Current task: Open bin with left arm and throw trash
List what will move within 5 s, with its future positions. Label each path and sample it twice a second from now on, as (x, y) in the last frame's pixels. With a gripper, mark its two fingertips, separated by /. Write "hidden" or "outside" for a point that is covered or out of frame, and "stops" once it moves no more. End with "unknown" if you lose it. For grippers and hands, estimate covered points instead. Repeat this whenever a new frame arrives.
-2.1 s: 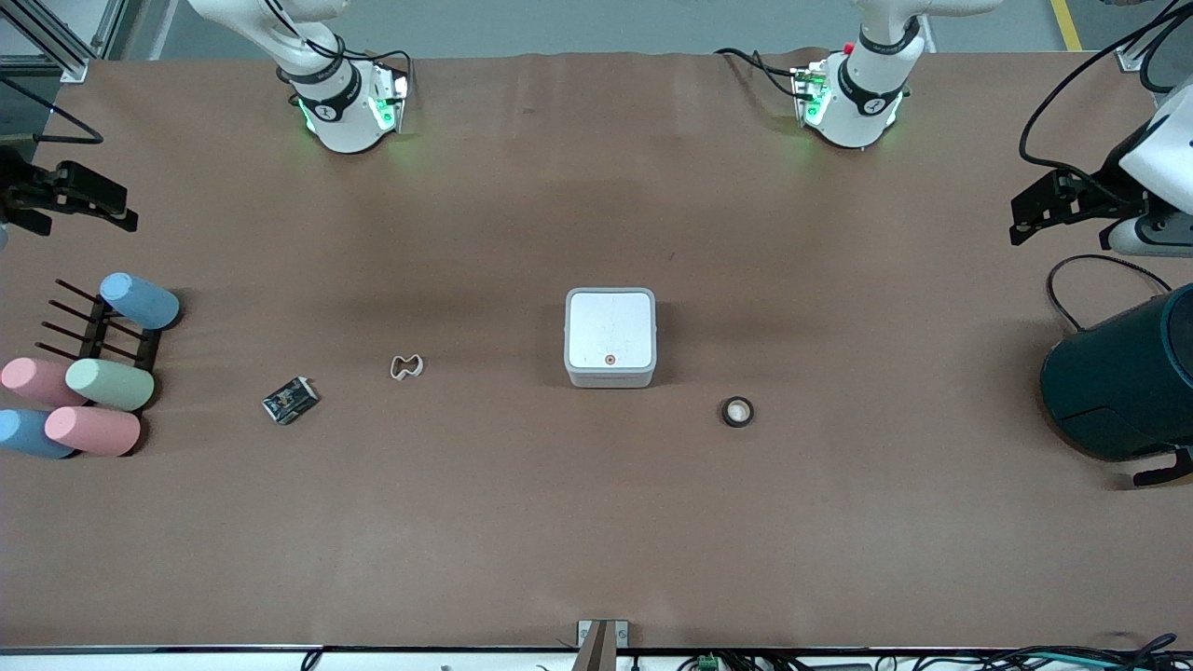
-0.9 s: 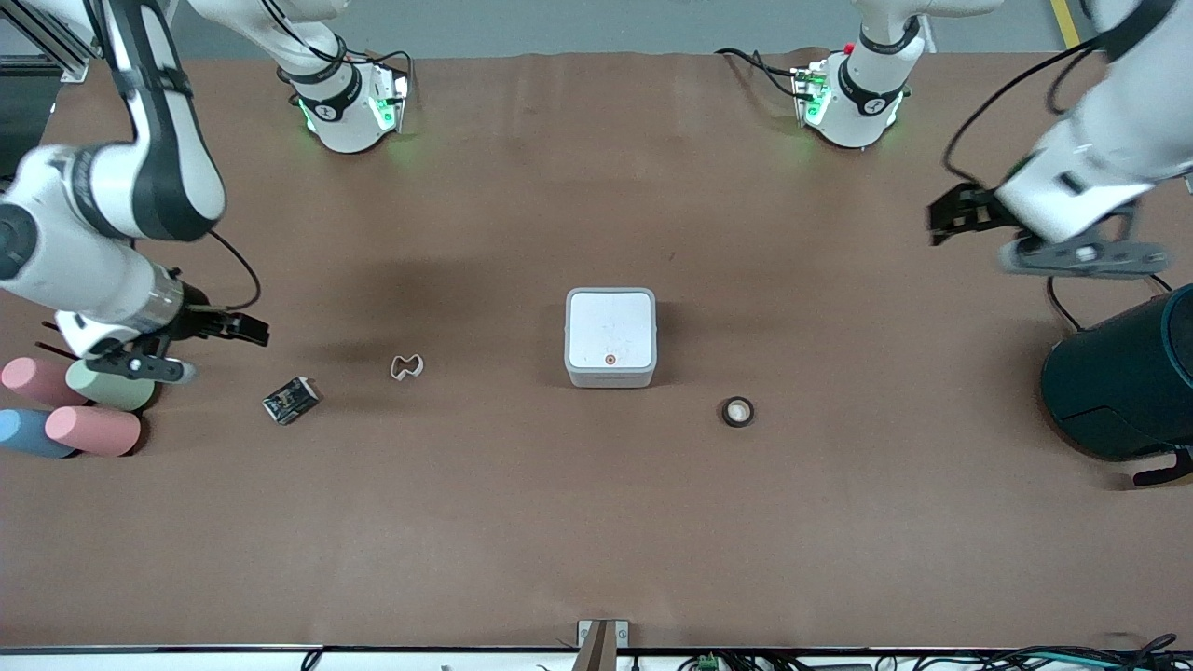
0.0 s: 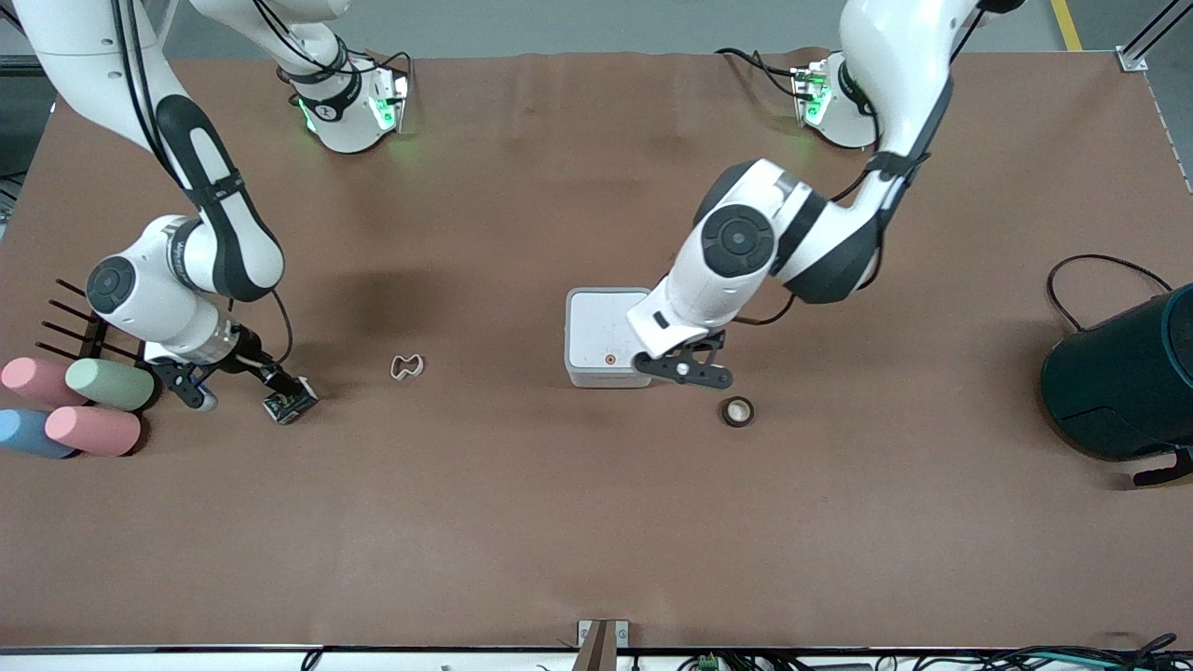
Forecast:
small black packet: (291, 399) (291, 399) (291, 399) (295, 400) (350, 397) (496, 379) (571, 365) (589, 327) stops
robot's left gripper: (664, 348)/(666, 349) (613, 358)/(613, 358) (594, 362)/(595, 362) (654, 363)/(655, 363) (744, 390)/(747, 391) (718, 398)/(753, 404) (716, 399)/(765, 410) (722, 403)/(769, 414) (728, 407)/(756, 414) (727, 409)/(756, 417) (684, 379)/(716, 385)
robot's right gripper: (267, 363)/(297, 390) (271, 379)/(301, 408) (279, 390)/(305, 417) (290, 398)/(301, 409) (341, 397)/(351, 411) (506, 376)/(514, 392) (573, 359)/(583, 374) (590, 314)/(601, 328) (580, 316)/(591, 330) (573, 302)/(601, 340) (532, 316)/(559, 362)

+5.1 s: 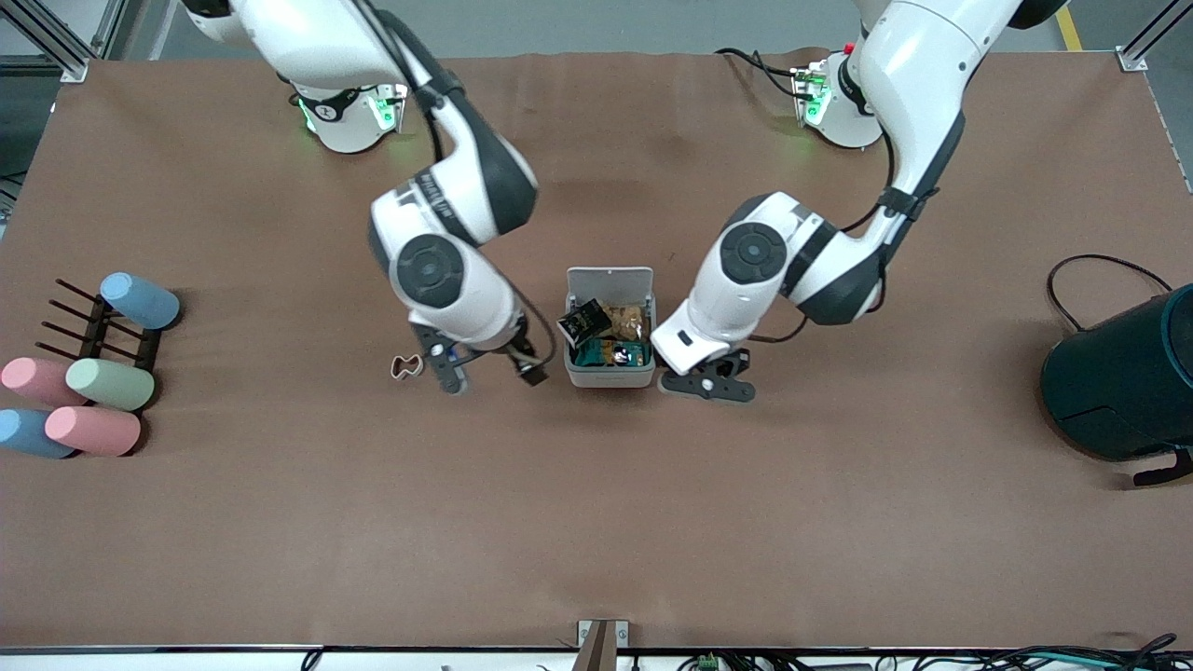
pale rubber band loop: (406, 367) (406, 367) (406, 367) (406, 367) (406, 367) (413, 368) (466, 359) (527, 350) (574, 345) (617, 341) (615, 343)
robot's left gripper: (672, 374)/(704, 379) (631, 351)/(663, 354) (624, 347)/(655, 349) (618, 348)/(668, 351) (648, 370)/(704, 369) (780, 366)/(846, 362) (929, 291)/(1007, 292) (1000, 254)/(1082, 257) (998, 245)/(1079, 248) stops
robot's right gripper: (513, 320)/(539, 367) (403, 355)/(433, 397) (386, 355)/(410, 393) (394, 340)/(417, 379) (404, 351)/(419, 381) (413, 366)/(414, 369) (452, 364)/(453, 367) (556, 354)/(558, 357) (593, 365)/(595, 368) (621, 335)/(623, 339) (599, 326)/(617, 353)

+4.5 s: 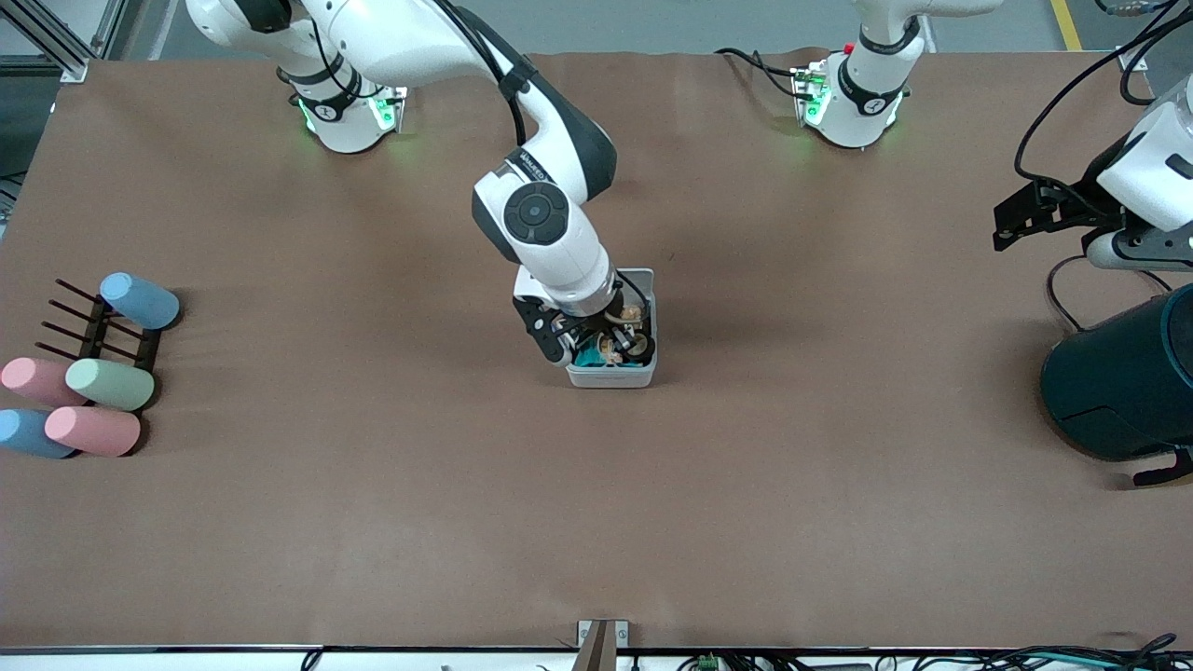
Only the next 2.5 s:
robot's right gripper: (619, 337)/(621, 340) (600, 326)/(617, 352) (564, 329)/(586, 373) (348, 279)/(386, 330) (98, 208)/(157, 231) outside/(68, 171)

